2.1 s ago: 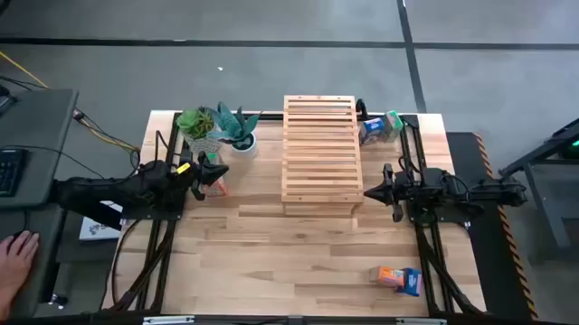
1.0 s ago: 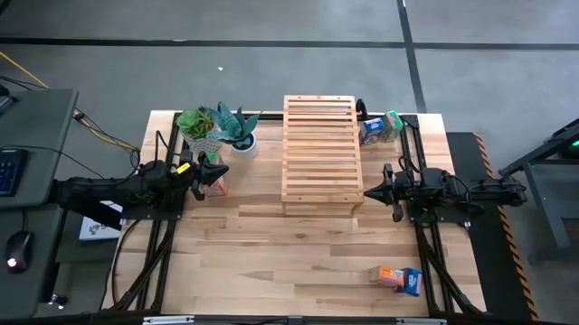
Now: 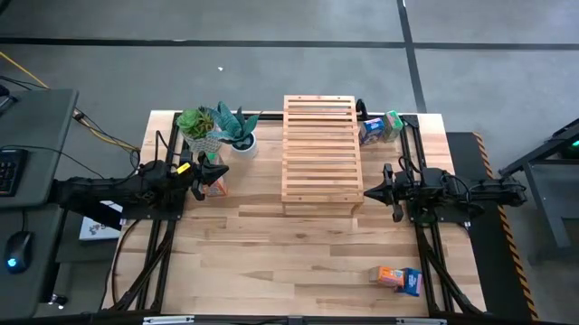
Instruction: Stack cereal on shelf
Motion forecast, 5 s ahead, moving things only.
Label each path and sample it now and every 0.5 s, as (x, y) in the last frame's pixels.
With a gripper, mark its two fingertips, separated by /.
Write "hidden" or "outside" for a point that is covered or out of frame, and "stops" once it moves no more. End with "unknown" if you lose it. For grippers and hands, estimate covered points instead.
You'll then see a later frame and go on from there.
robot's right gripper: (363, 194)/(363, 194) (363, 194)/(363, 194) (363, 194)/(363, 194) (363, 194)/(363, 194) (363, 194)/(363, 194) (363, 194)/(363, 194) (412, 124)/(412, 124) (390, 108)/(395, 108) (376, 106)/(391, 113) (374, 117)/(386, 128) (372, 119)/(381, 131)

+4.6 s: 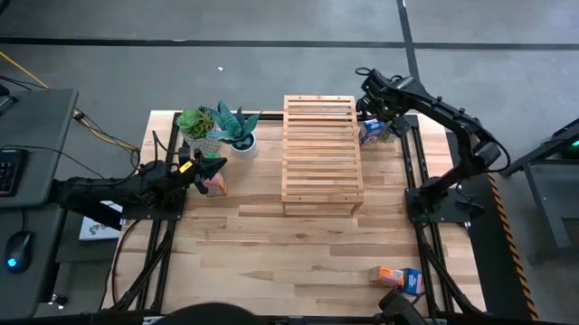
blue cereal box: (371, 131) (373, 134) (375, 137) (381, 136) (374, 105) (360, 97) (354, 100) stops
robot's right gripper: (374, 116)/(386, 127) (372, 120)/(381, 132) (372, 126)/(380, 136) (383, 126)/(390, 129) (382, 100)/(388, 102) (356, 87)/(364, 87) (348, 95)/(357, 94) (346, 94)/(355, 94) (343, 94)/(358, 93) (347, 86)/(361, 86) (359, 121)/(368, 116)

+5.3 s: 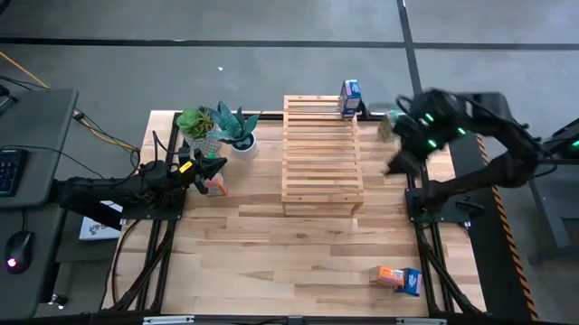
orange cereal box: (386, 276) (386, 276) (386, 276) (386, 276) (386, 276) (386, 276) hidden hidden hidden (340, 220) (350, 162)
robot's right gripper: (385, 176)/(388, 168) (427, 239)/(426, 228) (406, 275)/(408, 258) (392, 287)/(393, 269) (392, 284)/(392, 266) (388, 283)/(389, 266) (389, 284)/(389, 266) (387, 286)/(387, 269) (387, 286)/(387, 276) (353, 257)/(354, 248) (349, 132)/(357, 130)

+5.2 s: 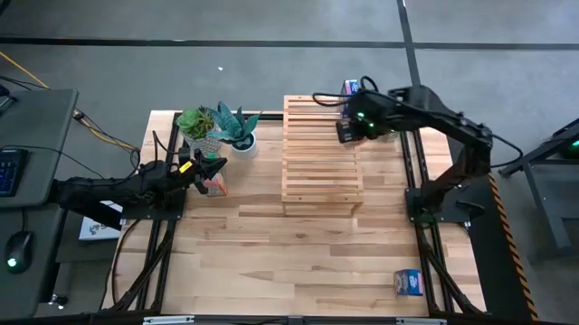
orange cereal box: (356, 133) (356, 129) (353, 126) (350, 124) stops
robot's right gripper: (351, 131)/(359, 130) (353, 125)/(360, 125) (350, 120)/(357, 122) (345, 121)/(352, 123) (344, 118)/(357, 120) (341, 115)/(356, 117) (349, 98)/(363, 101) (339, 107)/(350, 102) (337, 187)/(342, 174) (316, 225)/(320, 215) (309, 204)/(312, 193)

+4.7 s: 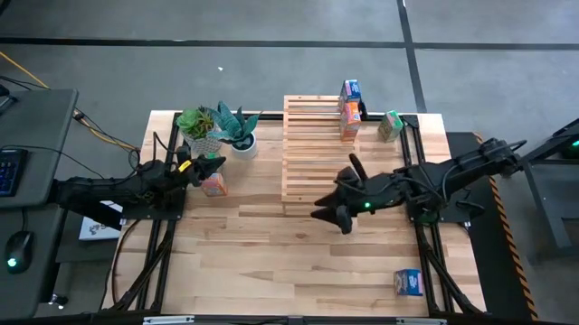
orange cereal box: (213, 184) (213, 184) (213, 184) (213, 184) (213, 184) (213, 184) (213, 184) (213, 181) (245, 158) (301, 144) (316, 124)
robot's left gripper: (226, 159)/(226, 159) (224, 161)/(224, 161) (225, 166)/(225, 167) (208, 170)/(209, 184) (201, 171)/(203, 188) (204, 172)/(205, 189) (207, 177)/(208, 191) (198, 183)/(198, 189) (230, 147)/(231, 155) (293, 135)/(293, 143) (306, 120)/(307, 128)
robot's right gripper: (311, 215)/(314, 204) (308, 203)/(311, 192) (307, 199)/(311, 188) (308, 200)/(312, 189) (310, 202)/(314, 190) (310, 202)/(314, 189) (310, 202)/(314, 189) (309, 202)/(312, 190) (313, 170)/(314, 157) (326, 138)/(328, 125) (336, 131)/(338, 117)

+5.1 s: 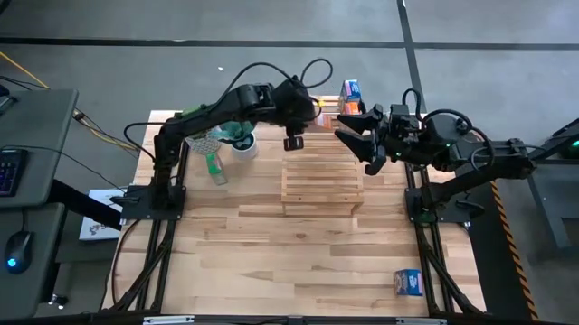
robot's left gripper: (304, 118)/(306, 126) (305, 120)/(307, 127) (307, 120)/(309, 127) (307, 119)/(311, 130) (310, 113)/(314, 127) (299, 102)/(303, 110) (304, 111)/(304, 111) (311, 121)/(311, 121) (314, 128)/(314, 128) (314, 128)/(314, 128) (298, 110)/(298, 110)

